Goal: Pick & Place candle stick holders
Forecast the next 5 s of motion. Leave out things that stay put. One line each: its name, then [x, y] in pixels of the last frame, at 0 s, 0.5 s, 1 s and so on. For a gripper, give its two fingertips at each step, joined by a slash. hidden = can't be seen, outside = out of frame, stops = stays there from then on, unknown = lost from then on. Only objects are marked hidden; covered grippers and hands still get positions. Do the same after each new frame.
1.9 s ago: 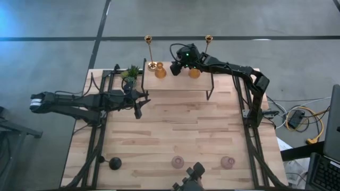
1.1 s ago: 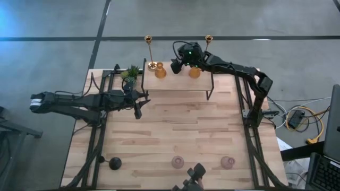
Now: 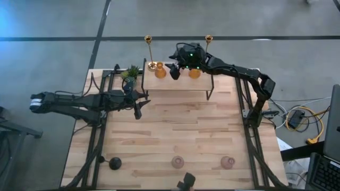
pink glass candle holder: [177, 162] [177, 162] [177, 162] [177, 162] [177, 162] [177, 162] [177, 162] [177, 162] [176, 161] [178, 135] [173, 105]
robot's left gripper: [149, 95]/[150, 100] [149, 95]/[150, 100] [148, 98]/[150, 103] [148, 99]/[149, 104] [149, 96]/[150, 101] [149, 99]/[150, 104] [150, 101]/[150, 106] stops
robot's right gripper: [165, 64]/[169, 58] [164, 89]/[162, 83] [185, 127]/[183, 124] [205, 143]/[204, 141] [207, 154]/[207, 154] [195, 160]/[195, 157] [184, 166]/[183, 157] [176, 168]/[176, 158] [173, 162]/[173, 158] [172, 137]/[173, 132] [166, 102]/[167, 98]

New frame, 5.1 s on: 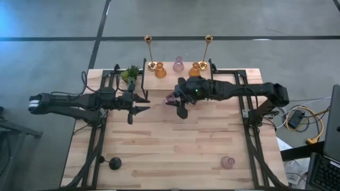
pink glass candle holder: [172, 99] [169, 104] [173, 116] [172, 111] [164, 100] [153, 87] [152, 84] stops
robot's left gripper: [150, 102]/[150, 107] [163, 100]/[163, 108] [164, 105]/[163, 116] [162, 103]/[160, 114] [148, 80]/[152, 89] [140, 74]/[145, 84] stops
robot's right gripper: [166, 103]/[166, 99] [164, 109]/[164, 104] [170, 121]/[168, 117] [170, 120]/[168, 115] [156, 97]/[157, 93] [148, 88]/[149, 84] [146, 82]/[148, 78] [146, 81]/[147, 77] [146, 81]/[147, 78] [146, 84]/[147, 80] [147, 81]/[148, 77]

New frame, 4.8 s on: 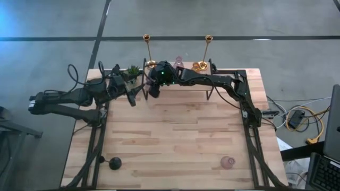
robot's right gripper: [147, 82]/[148, 79] [146, 79]/[148, 76] [146, 80]/[149, 75] [146, 80]/[148, 75] [145, 78]/[147, 73] [145, 79]/[148, 74] [145, 79]/[149, 73] [145, 80]/[149, 72] [146, 77]/[149, 68] [165, 78]/[163, 70] [162, 71]/[160, 63]

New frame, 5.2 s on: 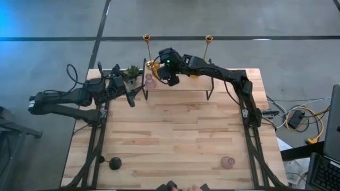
robot's right gripper: [162, 71]/[160, 64] [161, 71]/[159, 64] [160, 71]/[158, 64] [160, 72]/[158, 65] [162, 74]/[160, 66] [163, 74]/[161, 67] [164, 74]/[161, 66] [162, 72]/[160, 65] [177, 78]/[177, 70] [208, 101]/[210, 92] [224, 131]/[226, 123]

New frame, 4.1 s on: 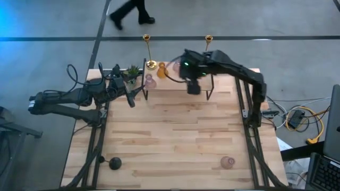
pink glass candle holder: [227, 162] [227, 162] [227, 162] [227, 162] [227, 162] [227, 161] [225, 158] [222, 153] [219, 148] [213, 138] [206, 103]
robot's left gripper: [140, 75]/[145, 85] [140, 75]/[145, 85] [140, 75]/[145, 85] [145, 76]/[150, 86] [148, 77]/[153, 87] stops
robot's right gripper: [186, 82]/[186, 74] [212, 108]/[214, 99] [228, 136]/[230, 128] [240, 156]/[244, 149] [237, 171]/[241, 164] [226, 163]/[230, 156] [215, 150]/[219, 144] [214, 149]/[218, 143] [214, 147]/[217, 143] [206, 137]/[208, 132] [198, 105]/[200, 101]

